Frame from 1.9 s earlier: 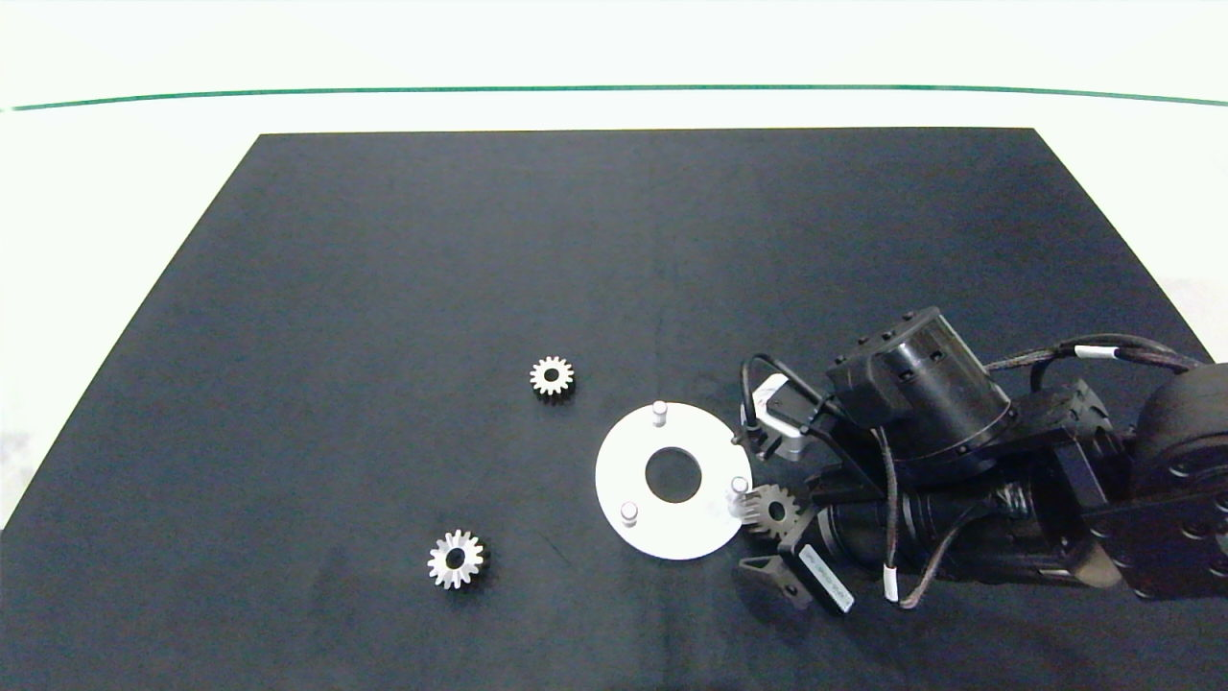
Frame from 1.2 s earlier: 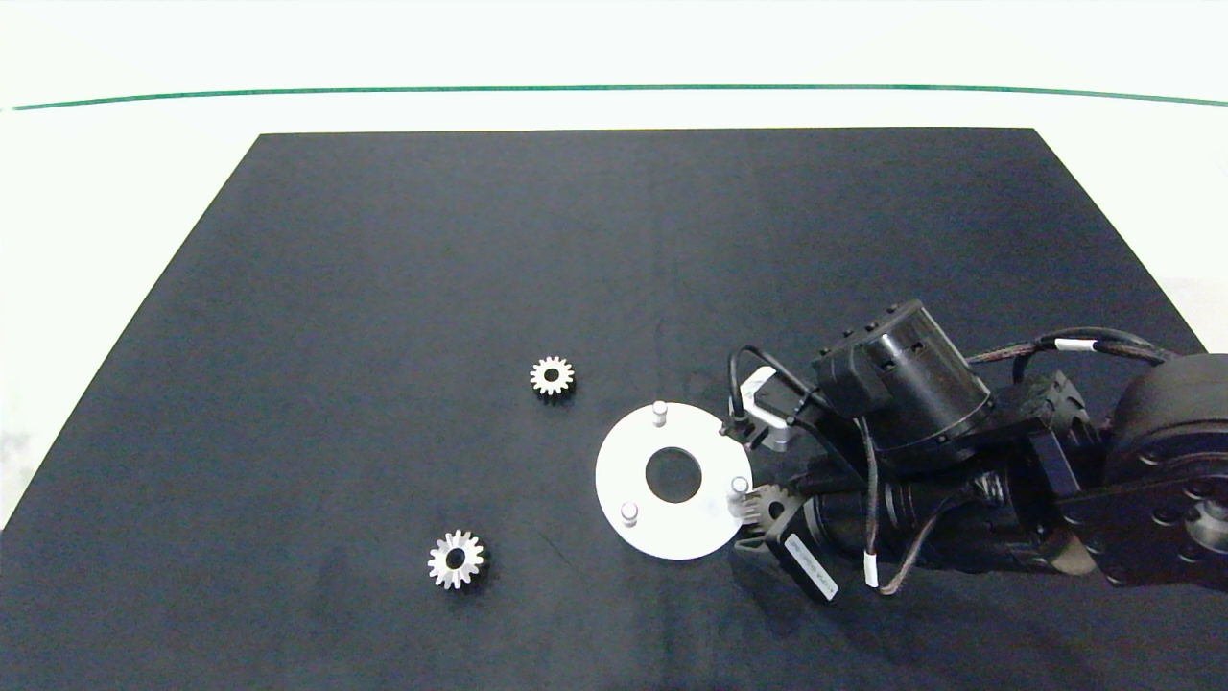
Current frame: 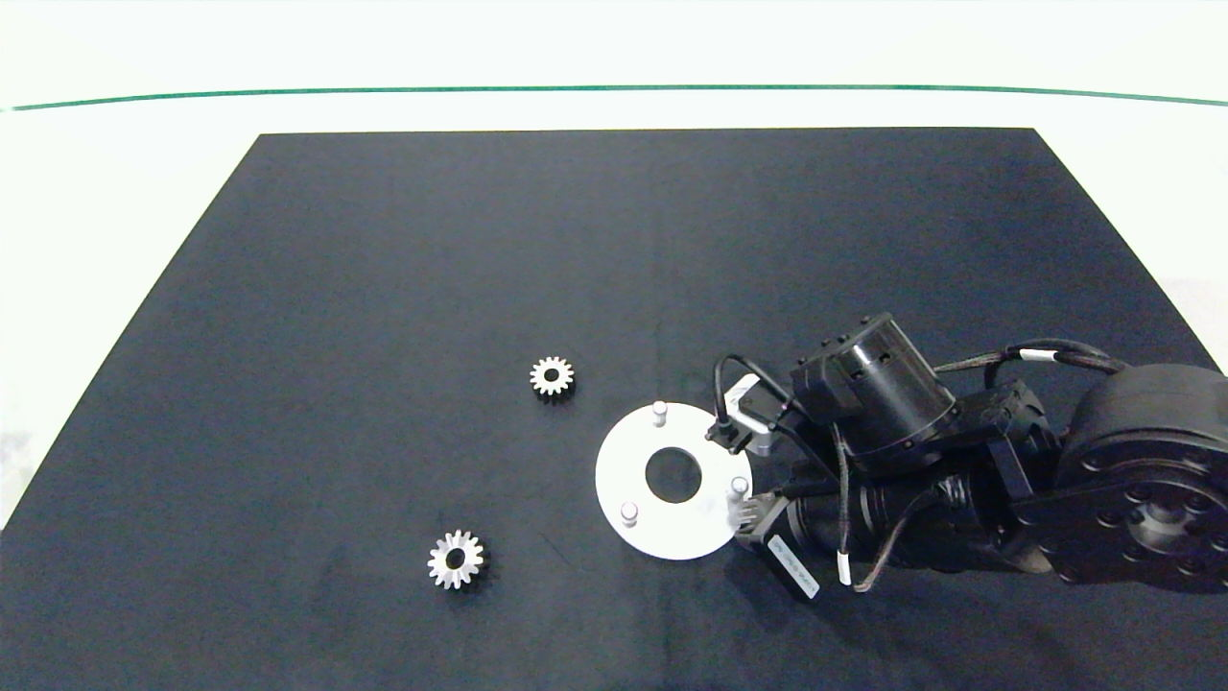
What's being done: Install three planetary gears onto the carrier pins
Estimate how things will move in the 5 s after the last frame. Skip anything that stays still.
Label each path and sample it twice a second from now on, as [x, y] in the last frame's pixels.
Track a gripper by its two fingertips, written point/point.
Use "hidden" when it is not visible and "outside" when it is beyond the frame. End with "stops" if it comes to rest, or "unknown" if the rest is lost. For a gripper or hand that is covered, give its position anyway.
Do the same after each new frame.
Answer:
silver planetary gear: [766, 516] [768, 512] [766, 502] [756, 484] [749, 476] [744, 480] [740, 484] stops
robot's right gripper: [752, 520]/[774, 495] [759, 515]/[771, 502] [765, 501]/[777, 487] [755, 464]/[767, 450] [741, 469]/[753, 455] [740, 470]/[752, 456] [734, 474]/[745, 461] [714, 493]/[756, 446] [700, 512]/[770, 431] [804, 487]/[890, 395] outside

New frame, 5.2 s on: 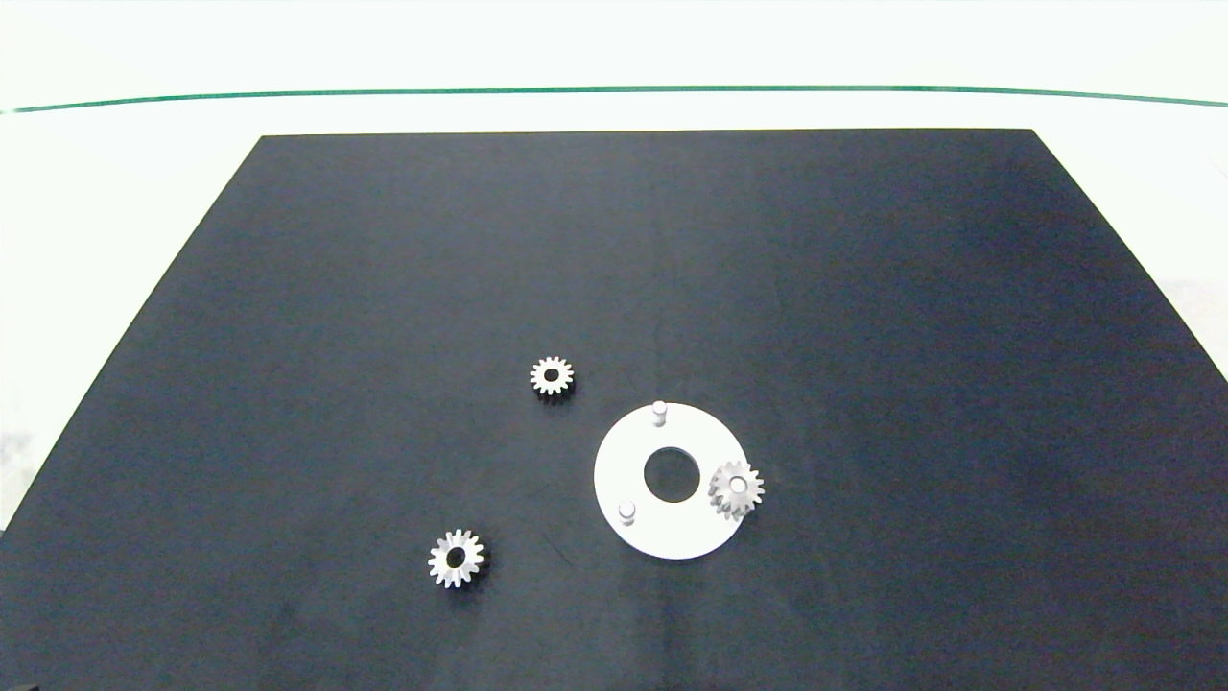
robot's left gripper: outside [119, 617]/outside [259, 550]/[346, 654] [328, 554]/[405, 657] [396, 518]/[475, 614] [439, 520]/[512, 609] [441, 533]/[502, 606] [444, 537]/[493, 595] [450, 543]/[488, 588] [456, 553]/[482, 584] [466, 556]/[480, 573]

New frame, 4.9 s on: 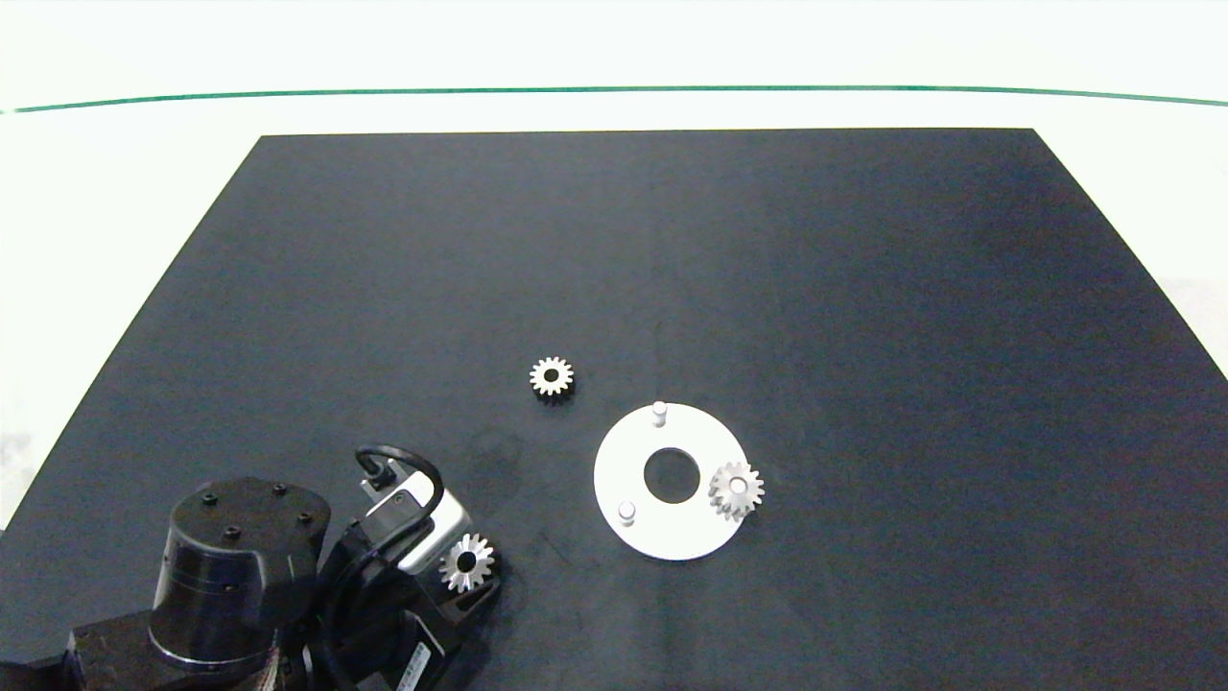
silver planetary gear: [468, 562] [468, 559] [493, 560] [532, 513] [568, 524] [603, 525] [638, 526] [634, 520] [625, 512] stops
robot's left gripper: [465, 557]/[480, 575] [471, 557]/[477, 564] [495, 561]/[499, 567] [532, 512]/[537, 518] [566, 519]/[571, 526] [620, 507]/[625, 514] [639, 518]/[644, 525] [633, 508]/[638, 515] [618, 493]/[622, 499] stops

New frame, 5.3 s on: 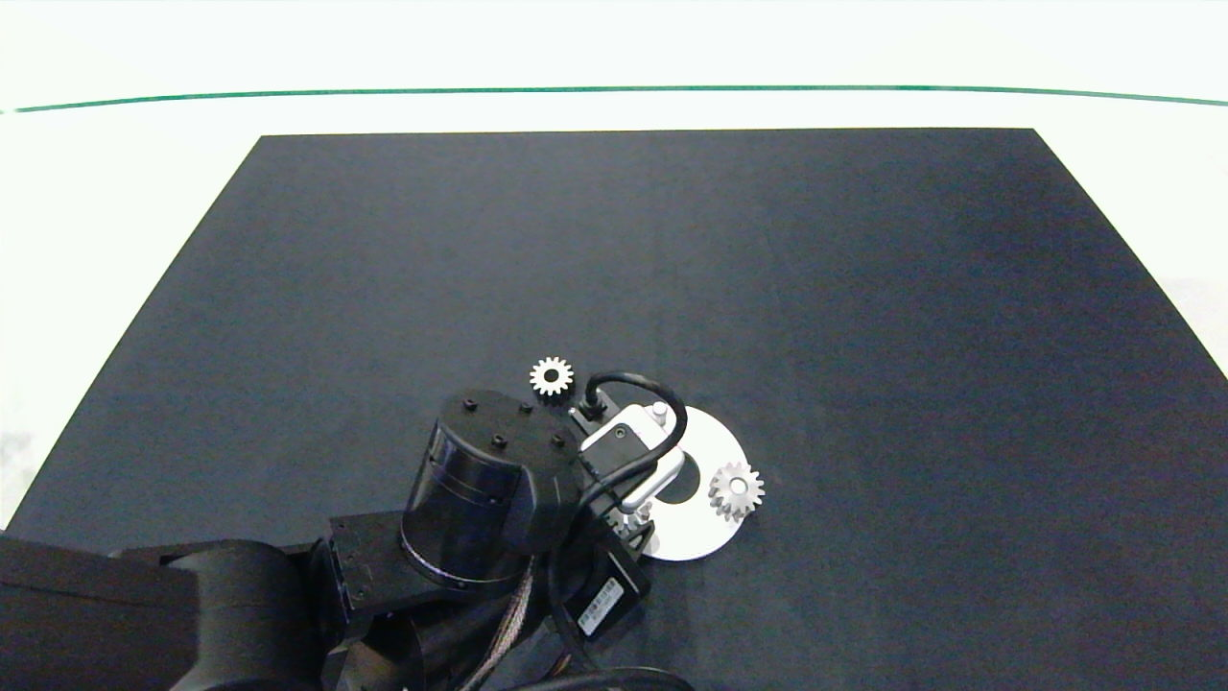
robot's left gripper: [623, 503]/[627, 509] [631, 511]/[636, 517] [598, 468]/[675, 569] [590, 468]/[668, 571] [521, 330]/[611, 420] [513, 319]/[590, 387] [509, 340]/[580, 401] [517, 352]/[582, 409] [523, 360]/[576, 407] [528, 365]/[571, 403] [533, 370]/[565, 398]

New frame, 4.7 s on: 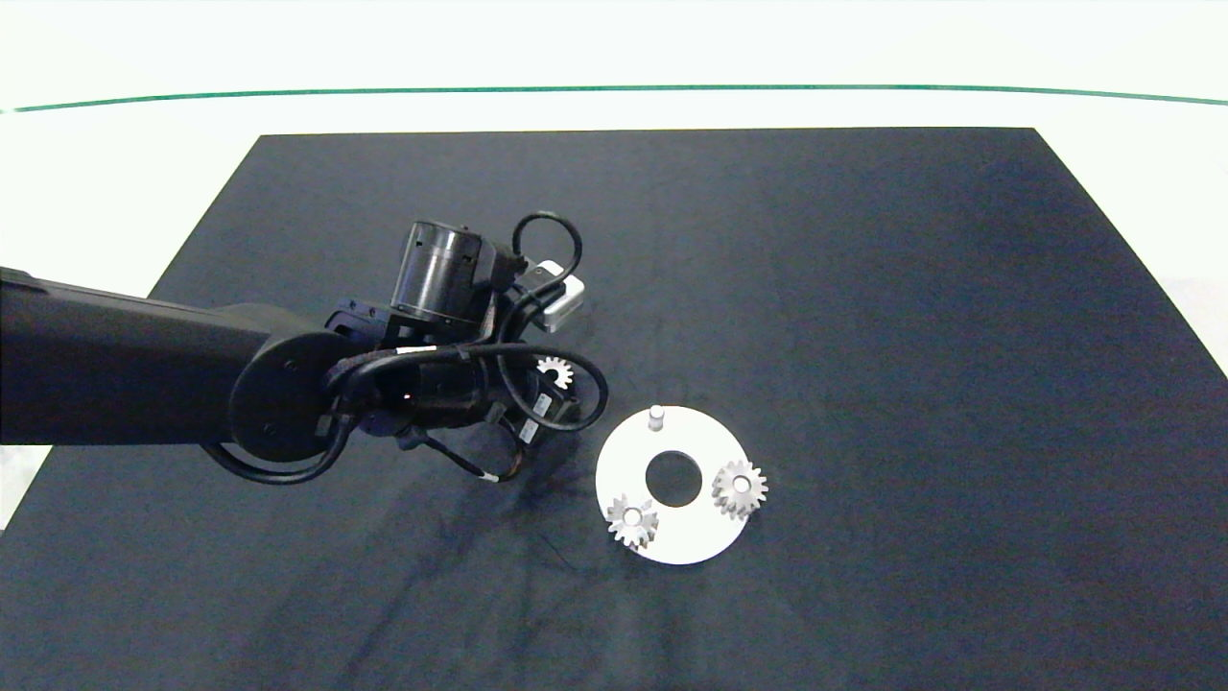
silver planetary gear: [553, 378] [553, 378] [553, 378] [553, 378] [583, 383] [615, 387] [646, 393] [666, 404] stops
robot's left gripper: [529, 367]/[569, 402] [535, 371]/[563, 396] [541, 377]/[559, 393] [545, 383]/[553, 390] [567, 375]/[575, 382] [584, 369]/[592, 377] [639, 394]/[648, 404] [658, 403]/[668, 412] [657, 405]/[666, 415] [649, 401]/[658, 410] [646, 404]/[655, 413]

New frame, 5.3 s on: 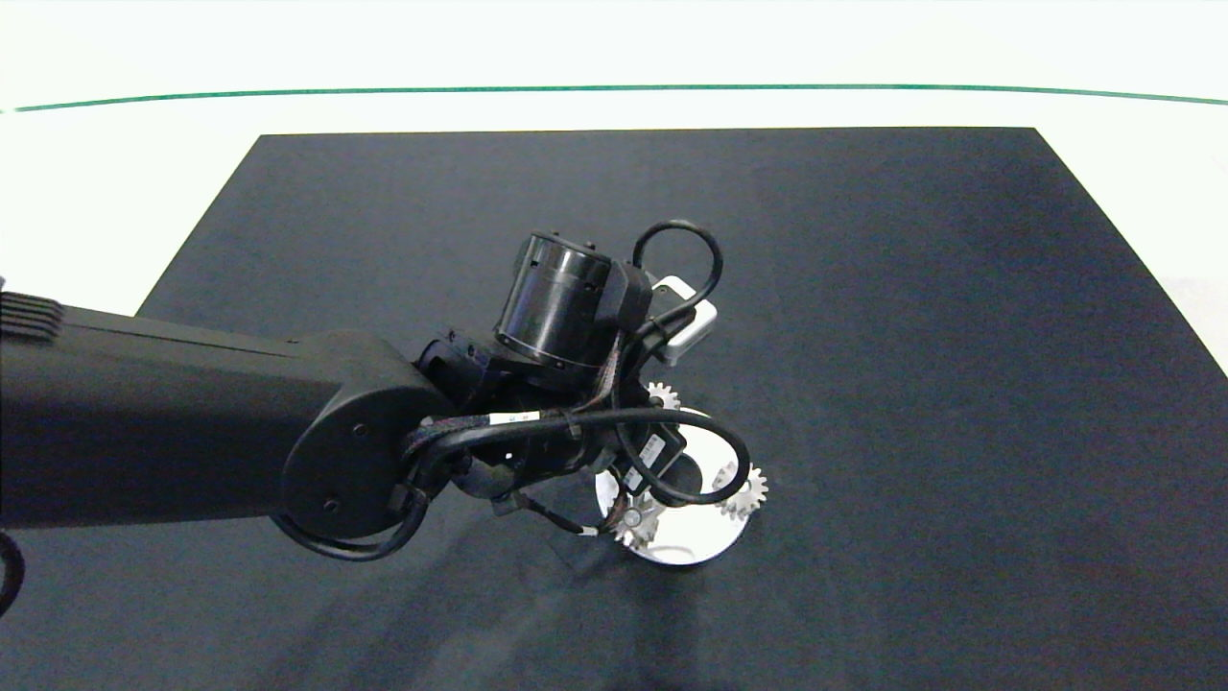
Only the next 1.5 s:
robot's left gripper: [647, 404]/[655, 412] [614, 370]/[691, 449] [595, 364]/[674, 447] [354, 300]/[469, 357]

